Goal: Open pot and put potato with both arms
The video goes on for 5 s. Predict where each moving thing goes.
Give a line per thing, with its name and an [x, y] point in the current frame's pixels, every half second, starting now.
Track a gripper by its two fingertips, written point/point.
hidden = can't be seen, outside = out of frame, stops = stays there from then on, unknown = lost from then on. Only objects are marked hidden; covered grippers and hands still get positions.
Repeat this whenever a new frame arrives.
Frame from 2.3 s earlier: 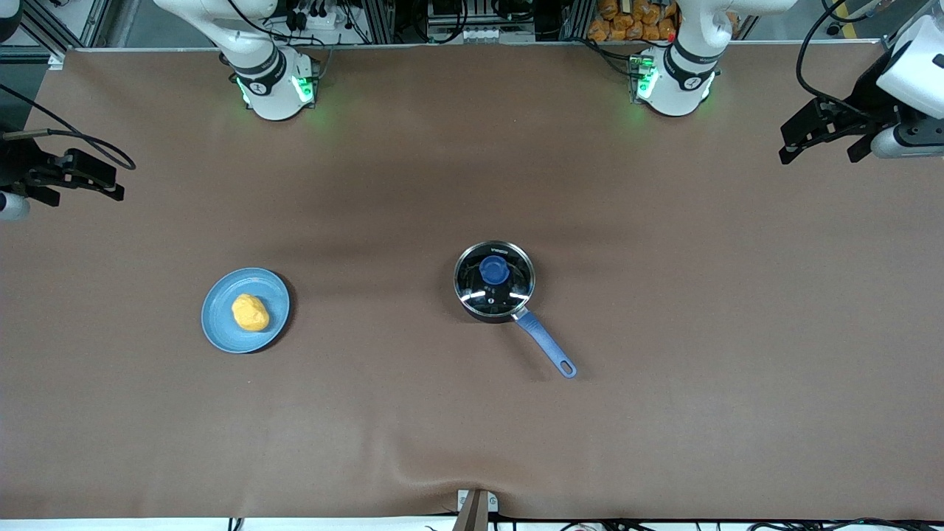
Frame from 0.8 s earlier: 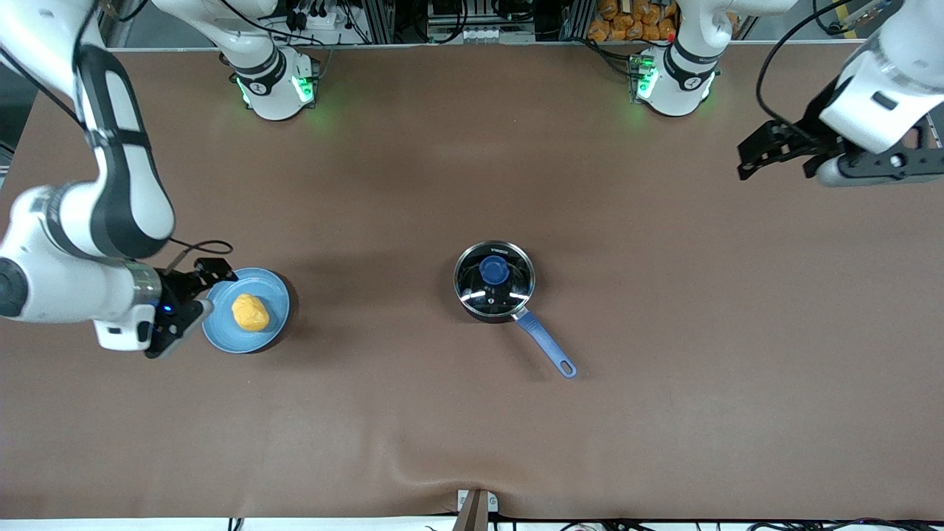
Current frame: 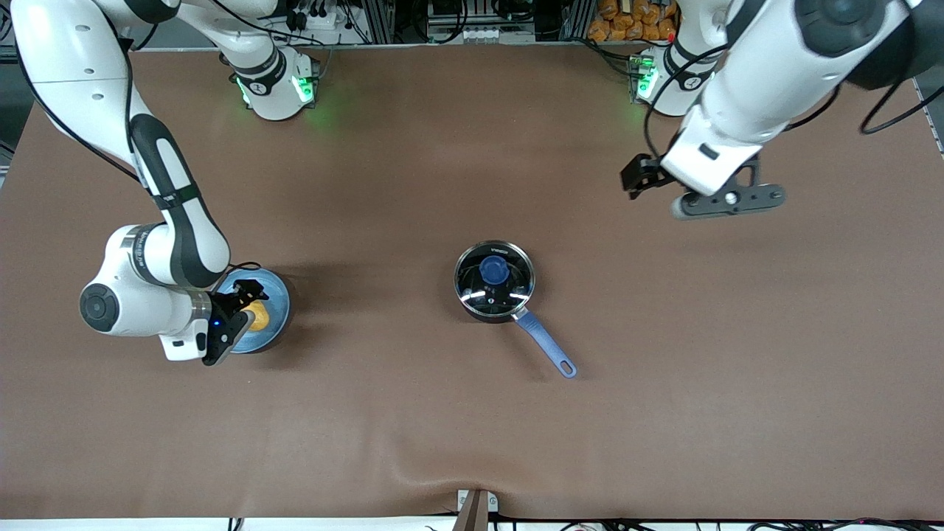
yellow potato: [251, 313] [251, 313] [252, 315] [252, 316] [261, 319] [304, 314] [367, 289] [402, 275] [422, 271] [439, 267] [469, 270]
glass lid with blue knob: [494, 279] [494, 279] [494, 279] [494, 279] [494, 279] [494, 279] [494, 279] [494, 279] [527, 283] [575, 290] [656, 299]
robot's left gripper: [634, 194]/[690, 188] [550, 221]/[601, 215] [503, 249]/[548, 240] [485, 270]/[523, 253] [469, 276]/[507, 260] [471, 282]/[506, 263] [475, 285]/[510, 265] [481, 283]/[507, 268] [487, 280]/[510, 266] [563, 285]/[591, 270] [655, 304]/[684, 293]
robot's right gripper: [239, 328]/[263, 297] [239, 329]/[263, 299] [237, 330]/[262, 300] [243, 325]/[259, 305] [245, 328]/[260, 309] [294, 319]/[313, 302] [358, 289]/[381, 278] [395, 271]/[420, 265] [406, 268]/[431, 265] [426, 262]/[452, 261] [457, 266]/[483, 263]

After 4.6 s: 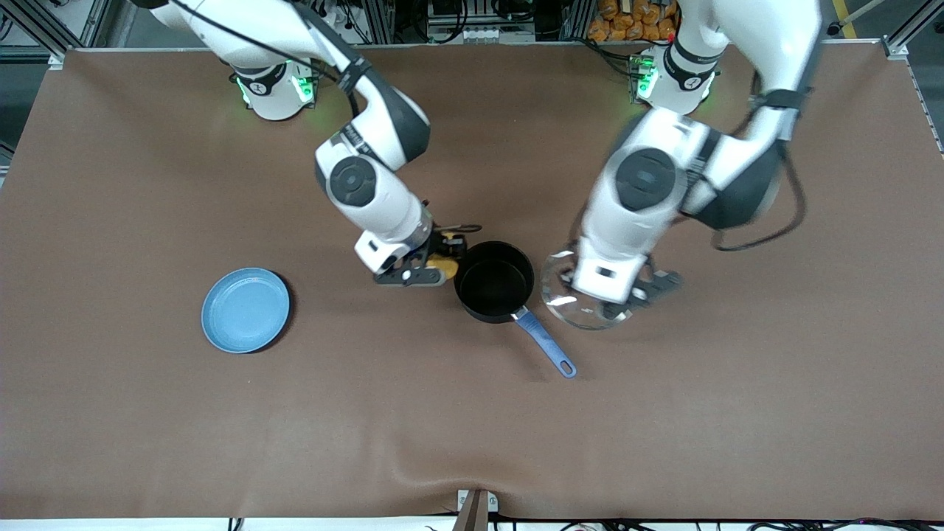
yellow potato: [441, 267] [472, 271] [494, 279] [495, 281] [496, 284] [497, 286] [497, 286] [497, 286] hidden [497, 286] [497, 286]
glass lid with blue knob: [581, 291] [661, 300] [683, 308] [685, 304] [688, 300] stops
robot's left gripper: [581, 290]/[610, 276] [659, 305]/[688, 295] [678, 311]/[704, 304] [681, 299]/[705, 293] [686, 301]/[718, 293] [722, 308]/[766, 298] [758, 247]/[815, 234] [788, 210]/[847, 195] [813, 195]/[874, 184] stops
robot's right gripper: [433, 260]/[458, 259] [461, 269]/[486, 266] [481, 281]/[506, 277] [491, 280]/[514, 275] [490, 281]/[514, 276] [484, 288]/[512, 283] [480, 290]/[518, 284] [477, 299]/[516, 293] [469, 296]/[509, 291] [413, 278]/[459, 276] [275, 294]/[326, 289]

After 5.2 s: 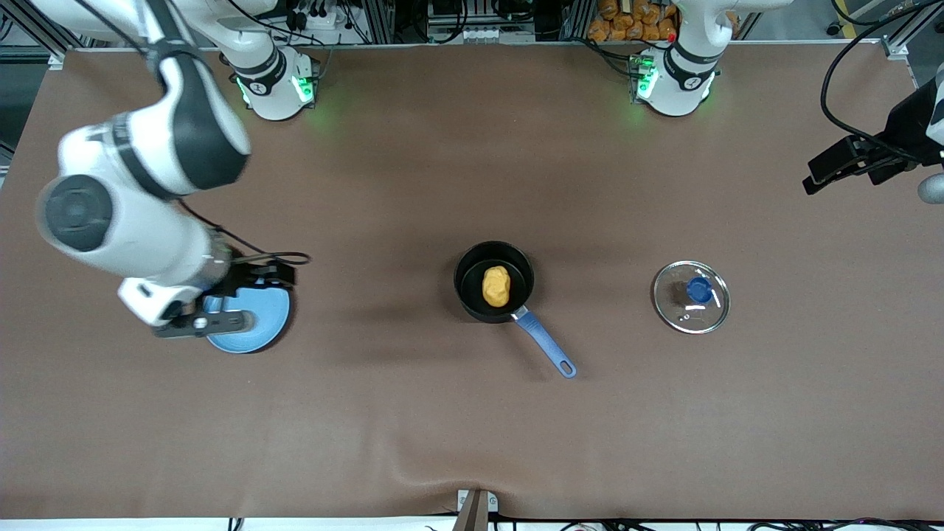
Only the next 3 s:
robot's right gripper: [237, 291]/[288, 286] [142, 274]/[194, 270] [64, 250]/[122, 244] [48, 210]/[109, 204] [56, 207]/[117, 202] stops

